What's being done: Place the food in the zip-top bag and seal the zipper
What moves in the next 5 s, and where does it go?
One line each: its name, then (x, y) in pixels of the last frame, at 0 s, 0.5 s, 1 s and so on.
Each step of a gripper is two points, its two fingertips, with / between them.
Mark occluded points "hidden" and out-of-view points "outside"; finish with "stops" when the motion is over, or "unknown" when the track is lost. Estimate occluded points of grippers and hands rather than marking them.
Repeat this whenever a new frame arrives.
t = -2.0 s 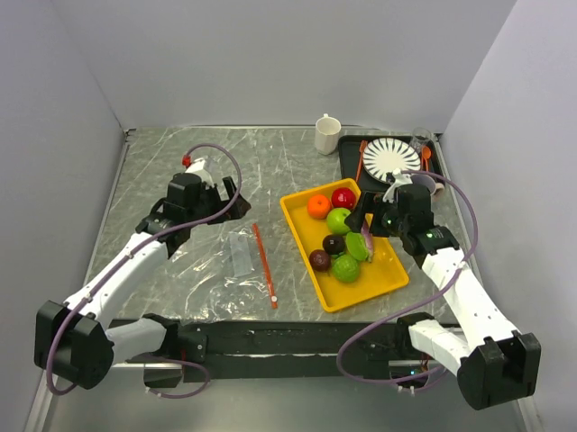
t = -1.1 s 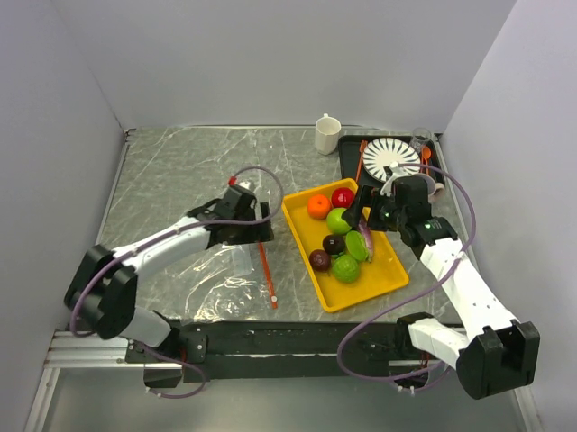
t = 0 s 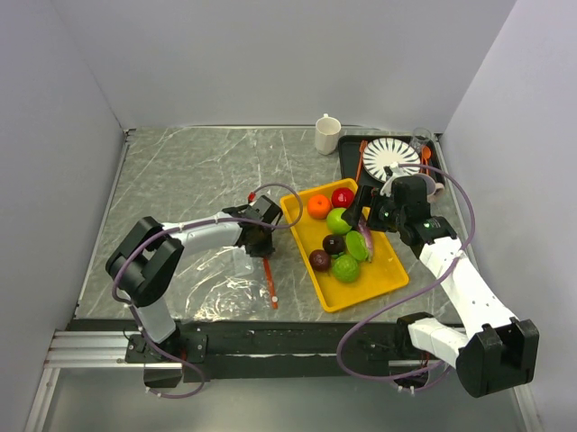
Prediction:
clear zip-top bag with orange zipper: (223, 276) (217, 276) (217, 276) (221, 276) (224, 269) (226, 262) (222, 259) (221, 258) (223, 250) (233, 242) (232, 241)
robot's left gripper: (265, 256)/(269, 256) (258, 256)/(273, 255) (253, 257)/(264, 256) (260, 264)/(264, 264) (262, 261)/(262, 261) (265, 246)/(265, 246) (258, 241)/(258, 241) (257, 239)/(257, 239) (226, 232)/(226, 232) (225, 222)/(225, 222) (242, 239)/(262, 235)
robot's right gripper: (343, 215)/(368, 220) (343, 216)/(368, 221) (342, 218)/(367, 222) (341, 222)/(367, 226) (338, 227)/(361, 231) (311, 236)/(322, 237) (275, 235)/(284, 236) (263, 244)/(267, 244) (269, 237)/(269, 237) (273, 237)/(274, 237) (277, 229)/(280, 230)

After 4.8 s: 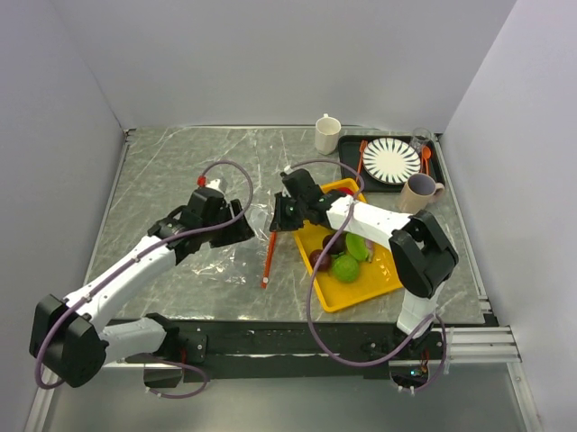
robot's left gripper: (234, 238)/(253, 234) (257, 247)/(274, 245) (263, 241)/(277, 241) (264, 244)/(277, 244) (266, 243)/(279, 243) (271, 243)/(276, 244) (274, 243)/(274, 243) (269, 241)/(269, 241) (255, 248)/(273, 250) (255, 252)/(271, 254) (259, 257)/(271, 258)
robot's right gripper: (271, 230)/(271, 230) (311, 199)/(320, 202) (337, 210)/(346, 214) (337, 213)/(347, 217) (336, 214)/(345, 218) (336, 215)/(346, 219) (337, 219)/(346, 223) (334, 222)/(344, 225) (328, 223)/(338, 227) stops

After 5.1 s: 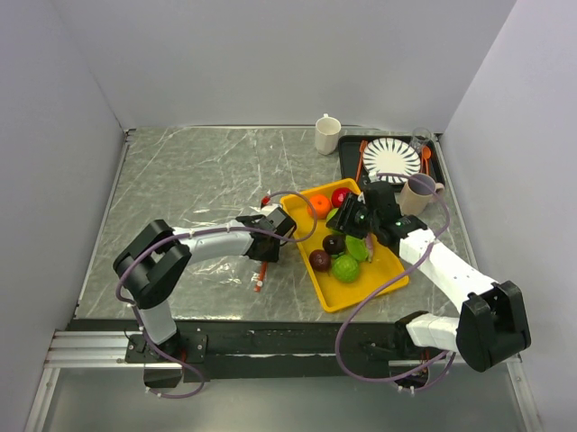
robot's left gripper: (260, 257)/(270, 258) (264, 257)/(267, 257) (265, 253)/(265, 253) (258, 244)/(258, 244) (256, 240)/(256, 240) (230, 226)/(230, 226) (234, 236)/(234, 236) (246, 236)/(246, 236) (249, 239)/(249, 239) stops
robot's right gripper: (328, 224)/(338, 228) (327, 226)/(338, 230) (320, 227)/(330, 231) (282, 240)/(291, 243) (260, 242)/(268, 245) (268, 242)/(268, 242) (268, 226)/(285, 228) (331, 243)/(352, 249) (337, 256)/(361, 263) (333, 265)/(359, 272) (333, 266)/(360, 274)

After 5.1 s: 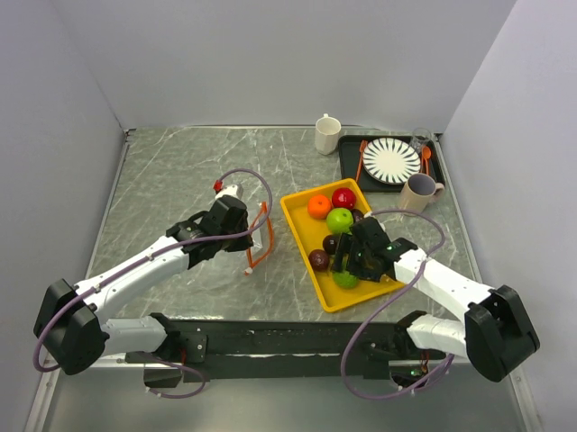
bumpy round green fruit: (345, 275) (340, 258) (294, 245) (266, 239) (259, 239) (229, 241) stops
dark red plum-like fruit: (318, 260) (318, 260) (319, 260) (319, 260) (319, 260) (319, 260) (319, 260) (319, 260) (318, 262) (317, 259) (304, 247)
robot's right gripper: (333, 269)/(359, 276) (329, 251)/(350, 258) (274, 233)/(291, 238) (250, 236)/(268, 240) (251, 229)/(276, 230) (285, 212)/(312, 214) (318, 238)/(345, 243) (310, 252)/(333, 256) (307, 260)/(328, 263) (308, 261)/(325, 265) (301, 243)/(317, 245)

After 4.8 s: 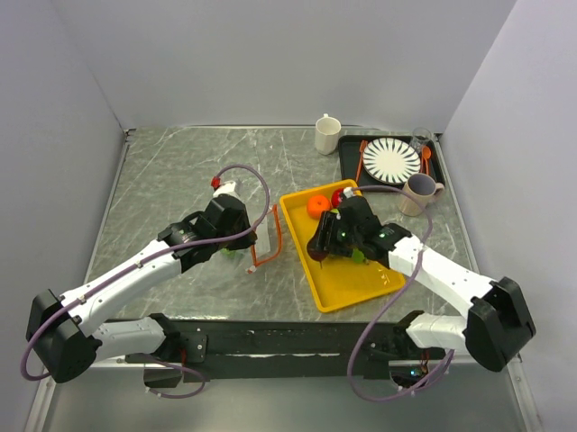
bumpy round green fruit: (228, 242) (228, 242) (228, 242) (227, 243) (227, 243) (227, 243) (227, 243) (228, 243) (229, 245) (228, 245) (223, 253)
dark red plum-like fruit: (317, 249) (275, 241) (258, 242) (253, 243) (252, 243) (252, 243) (252, 243) (253, 243) (253, 244) (251, 237) (233, 232)
dark purple mangosteen: (331, 245) (331, 245) (331, 245) (331, 245) (331, 245) (329, 245) (325, 243) (303, 240) (274, 240) (267, 238) (253, 229)
robot's left gripper: (255, 236)/(255, 236) (256, 237)/(256, 237) (253, 231)/(253, 231) (251, 230)/(251, 230) (252, 231)/(252, 231) (252, 231)/(252, 231) (253, 232)/(253, 232) (254, 232)/(254, 232) (255, 232)/(255, 232) (249, 224)/(249, 224) (239, 216)/(239, 216)
robot's right gripper: (309, 246)/(325, 250) (264, 235)/(278, 237) (250, 236)/(274, 238) (305, 219)/(333, 224) (319, 240)/(347, 242) (318, 240)/(340, 241) (317, 241)/(335, 242) (301, 226)/(318, 228) (264, 235)/(281, 236) (284, 212)/(311, 214) (336, 242)/(365, 248)

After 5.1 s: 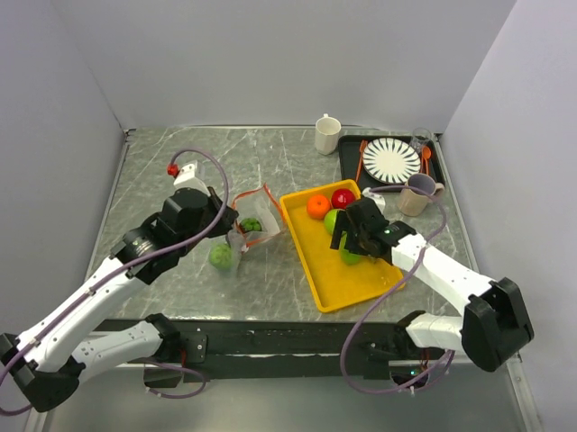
clear zip-top bag with orange zipper: (234, 235) (237, 244) stops
bumpy round green fruit: (222, 257) (216, 273) stops
dark red plum-like fruit: (226, 231) (226, 250) (222, 254) stops
dark purple mangosteen: (248, 226) (244, 235) (238, 234) hidden hidden hidden hidden hidden hidden hidden hidden
green star fruit: (351, 249) (351, 249) (342, 246) (325, 238) (296, 229) (273, 237) (258, 231) (252, 236) stops
robot's left gripper: (236, 213)/(236, 213) (244, 223)/(244, 223) (248, 223)/(248, 223) (251, 224)/(251, 224) (253, 224)/(253, 224) (253, 224)/(253, 224) (246, 221)/(246, 221) (243, 221)/(243, 221) (246, 223)/(246, 223) stops
robot's right gripper: (336, 243)/(365, 249) (334, 248)/(362, 252) (335, 246)/(352, 249) (331, 238)/(349, 242) (290, 230)/(306, 230) (261, 235)/(286, 234) (301, 208)/(329, 212) (324, 219)/(352, 221) (319, 218)/(347, 220) (322, 224)/(344, 225) (323, 223)/(345, 225)

